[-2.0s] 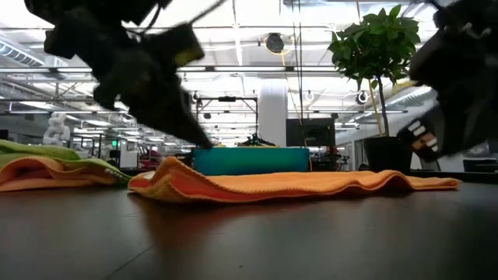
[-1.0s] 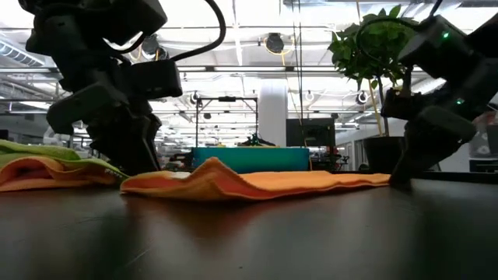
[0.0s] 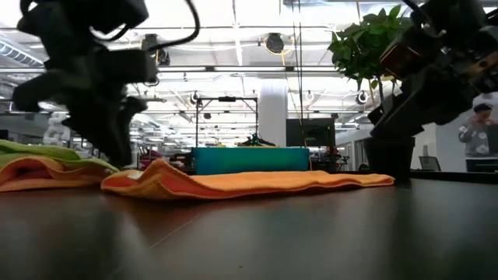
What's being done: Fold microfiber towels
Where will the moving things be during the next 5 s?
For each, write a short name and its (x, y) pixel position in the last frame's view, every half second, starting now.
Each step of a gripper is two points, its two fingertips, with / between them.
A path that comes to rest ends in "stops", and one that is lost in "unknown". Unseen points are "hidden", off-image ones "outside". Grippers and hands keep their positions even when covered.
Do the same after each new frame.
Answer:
orange microfiber towel: (240, 184) (240, 184) (240, 184) (240, 184) (240, 184) (242, 184) (245, 183) (249, 182) (254, 182) (257, 181) (260, 180)
left gripper: (122, 169)/(130, 164) (98, 182)/(105, 179) (110, 171)/(125, 166) (82, 170)/(122, 158) (90, 193)/(128, 176) (117, 190)/(136, 176) (128, 186)/(133, 180) (134, 187)/(139, 181) (144, 189)/(148, 182) (151, 187)/(156, 180) (158, 184)/(163, 178)
right gripper: (372, 135)/(368, 117) (363, 130)/(362, 114) (355, 125)/(358, 113) (346, 124)/(349, 119) (338, 111)/(339, 107) (342, 96)/(343, 93) (281, 108)/(282, 103) (218, 154)/(217, 145) (200, 190)/(198, 178) (205, 197)/(203, 186) (210, 204)/(209, 194)

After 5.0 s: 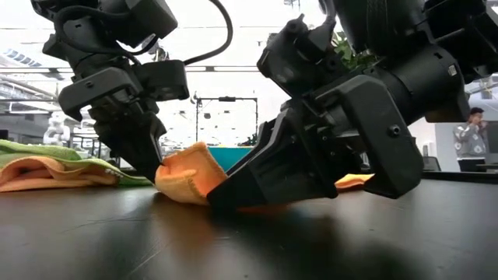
orange microfiber towel: (260, 180) (259, 180) (259, 180) (258, 180) (258, 180) (258, 181) (257, 182) (247, 157) (255, 114) (297, 117) (329, 140)
left gripper: (158, 184)/(163, 178) (156, 185)/(161, 179) (155, 186)/(160, 180) (153, 187)/(158, 180) (153, 187)/(158, 180) (153, 187)/(158, 180) (153, 187)/(157, 180) (134, 164)/(140, 156) (108, 47)/(113, 45) (156, 56)/(163, 51) (229, 107)/(235, 101)
right gripper: (210, 204)/(209, 194) (201, 175)/(198, 164) (191, 146)/(187, 135) (182, 117)/(177, 105) (192, 152)/(186, 141) (199, 176)/(193, 165) (205, 192)/(199, 182) (257, 138)/(250, 125) (365, 41)/(360, 36) (409, 38)/(404, 30) (382, 83)/(377, 74)

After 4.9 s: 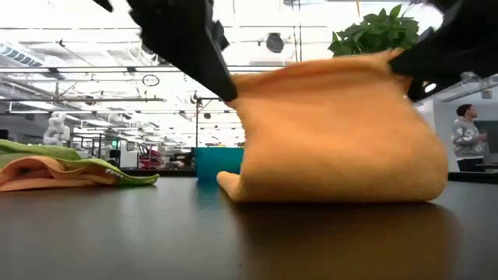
orange microfiber towel: (335, 135) (305, 160) (292, 173) (289, 175) (288, 175) (288, 176) (288, 176) (288, 175) (288, 175) (276, 169) (263, 170)
left gripper: (230, 101)/(237, 95) (225, 131)/(230, 127) (216, 165)/(220, 161) (219, 167)/(223, 164) (218, 171)/(223, 167) (216, 176)/(222, 171) (216, 179)/(223, 173) (221, 173)/(227, 168) (226, 167)/(231, 163) (242, 147)/(247, 142) (240, 150)/(245, 145)
right gripper: (394, 72)/(388, 63) (336, 127)/(332, 120) (316, 159)/(312, 154) (315, 164)/(311, 159) (314, 152)/(313, 146) (314, 136)/(315, 128) (314, 123)/(317, 114) (314, 123)/(316, 114) (314, 123)/(316, 114) (317, 128)/(320, 119) (305, 137)/(319, 127)

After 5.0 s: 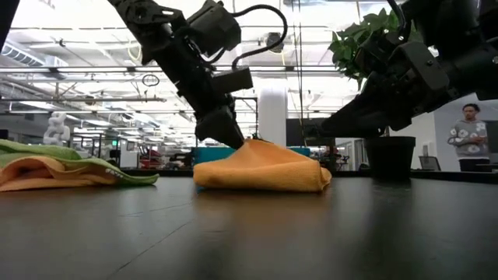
left gripper: (240, 150)/(245, 145) (253, 84)/(258, 79) (251, 100)/(257, 94) (250, 115)/(257, 108) (227, 142)/(235, 130) (205, 170)/(215, 149) (264, 159)/(268, 140) (279, 160)/(277, 138) (283, 156)/(282, 135) (282, 153)/(280, 130) (272, 173)/(269, 142)
right gripper: (305, 137)/(319, 127) (305, 136)/(319, 126) (316, 156)/(323, 148) (328, 176)/(327, 169) (330, 170)/(329, 163) (321, 141)/(326, 133) (320, 135)/(320, 127) (312, 181)/(303, 162) (302, 173)/(299, 162) (292, 162)/(291, 156) (285, 149)/(283, 143)

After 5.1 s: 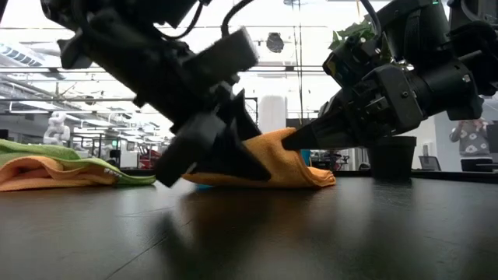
orange microfiber towel: (261, 165) (261, 165) (256, 153) (251, 141) (251, 129) (253, 117) (256, 105) (256, 110) (254, 119) (253, 129) (254, 135)
left gripper: (269, 178)/(267, 145) (283, 169)/(276, 149) (279, 140)/(273, 125) (275, 112)/(270, 101) (266, 95)/(263, 87) (253, 87)/(251, 79) (241, 79)/(240, 72) (236, 87)/(236, 80) (234, 99)/(233, 93) (232, 111)/(229, 106) (232, 122)/(229, 116)
right gripper: (283, 147)/(282, 141) (285, 149)/(283, 142) (297, 164)/(297, 149) (310, 180)/(312, 157) (310, 165)/(312, 143) (300, 129)/(302, 115) (291, 93)/(293, 87) (286, 94)/(288, 89) (282, 105)/(284, 100) (279, 115)/(281, 110) (279, 120)/(282, 116)

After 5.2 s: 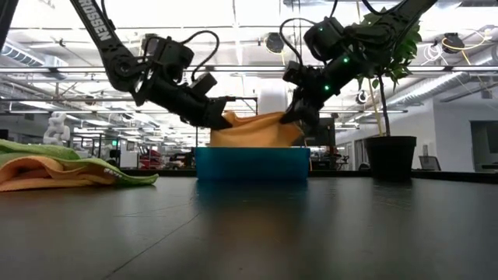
orange microfiber towel: (254, 137) (256, 142) (258, 145) (261, 145) (266, 145) stops
left gripper: (232, 126)/(230, 121) (230, 138)/(227, 131) (227, 141)/(223, 134) (231, 135)/(227, 129) (237, 127)/(233, 122) (204, 88)/(204, 83) (148, 84)/(154, 79) (48, 121)/(56, 118) (23, 149)/(31, 147) (45, 156)/(53, 152) (33, 163)/(43, 160)
right gripper: (280, 122)/(282, 117) (281, 137)/(283, 133) (280, 143)/(285, 137) (276, 137)/(281, 128) (269, 130)/(274, 116) (288, 99)/(297, 84) (328, 72)/(333, 60) (337, 78)/(341, 72) (335, 110)/(338, 106) (331, 116)/(335, 112) (330, 113)/(333, 109)

